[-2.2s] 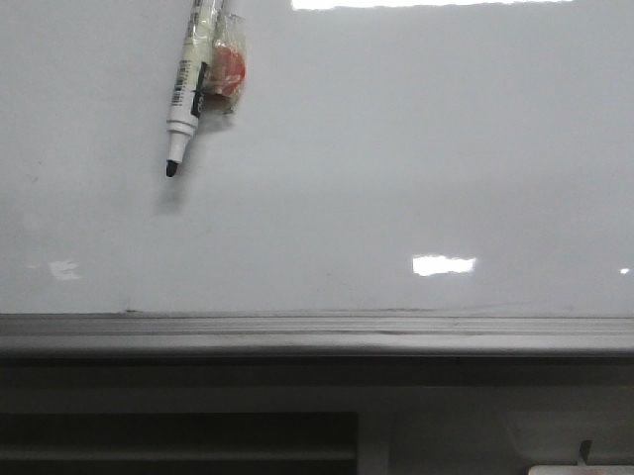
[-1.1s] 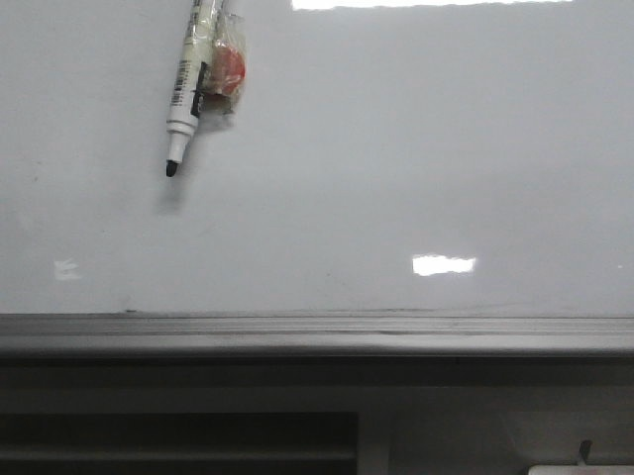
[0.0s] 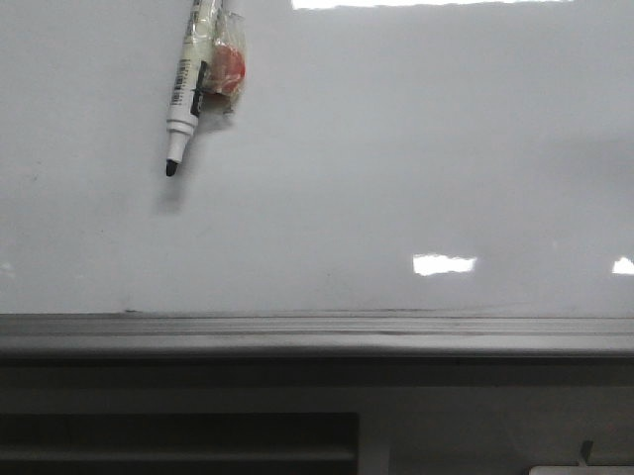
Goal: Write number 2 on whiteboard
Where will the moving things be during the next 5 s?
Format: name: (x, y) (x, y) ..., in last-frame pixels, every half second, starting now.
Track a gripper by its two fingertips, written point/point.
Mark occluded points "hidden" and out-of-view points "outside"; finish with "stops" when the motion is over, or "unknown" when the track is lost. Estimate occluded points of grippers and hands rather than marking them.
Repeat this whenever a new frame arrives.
white marker with taped red magnet: (198, 67) (200, 66) (202, 64) (205, 62) (311, 72) (418, 81) (478, 83) (474, 73) hidden hidden (446, 4)
left gripper: outside outside outside (224, 85)/(206, 79) (313, 107)/(292, 95) (402, 129)/(378, 111) (449, 141)/(424, 119) (437, 139)/(416, 115) outside outside outside
right gripper: outside outside outside outside outside outside (530, 17)/(571, 63) (530, 10)/(557, 51) outside outside outside

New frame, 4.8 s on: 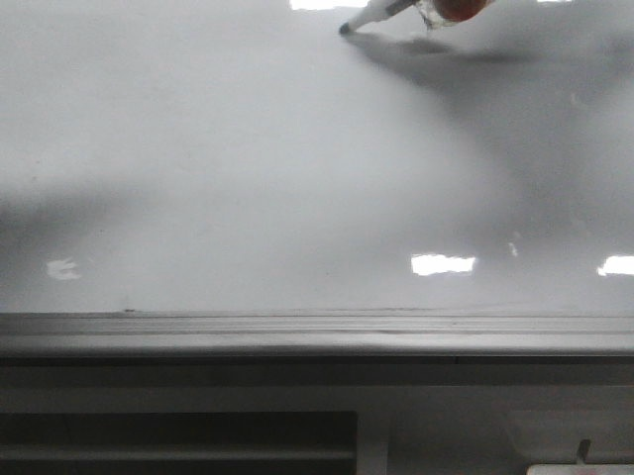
white marker with taped red magnet: (416, 5) (485, 2) (525, 53) (565, 104) (583, 133) (509, 68) (485, 61) (475, 59) (430, 49) (142, 17) (168, 42)
left gripper: outside outside outside outside outside outside (483, 42)/(451, 47) (486, 98)/(444, 84) (448, 79)/(414, 65) outside (187, 61)/(159, 61)
right gripper: outside outside outside outside outside outside (580, 2)/(594, 28) (577, 0)/(588, 16) outside outside outside

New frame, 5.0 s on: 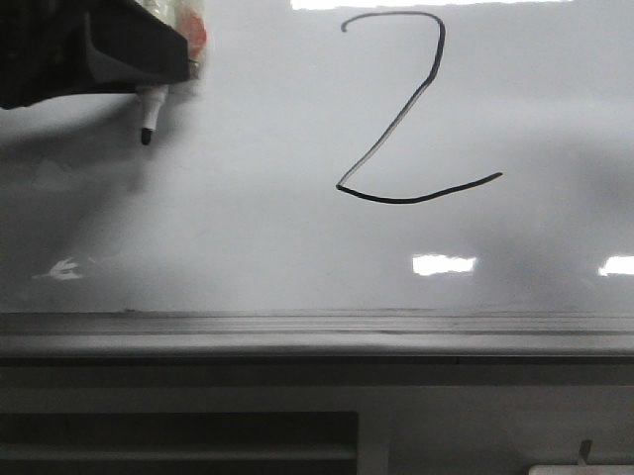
white marker with taped red magnet: (167, 42) (194, 51) stops
left gripper: (186, 61)/(158, 61) (244, 67)/(188, 71) outside outside outside outside outside outside outside outside outside

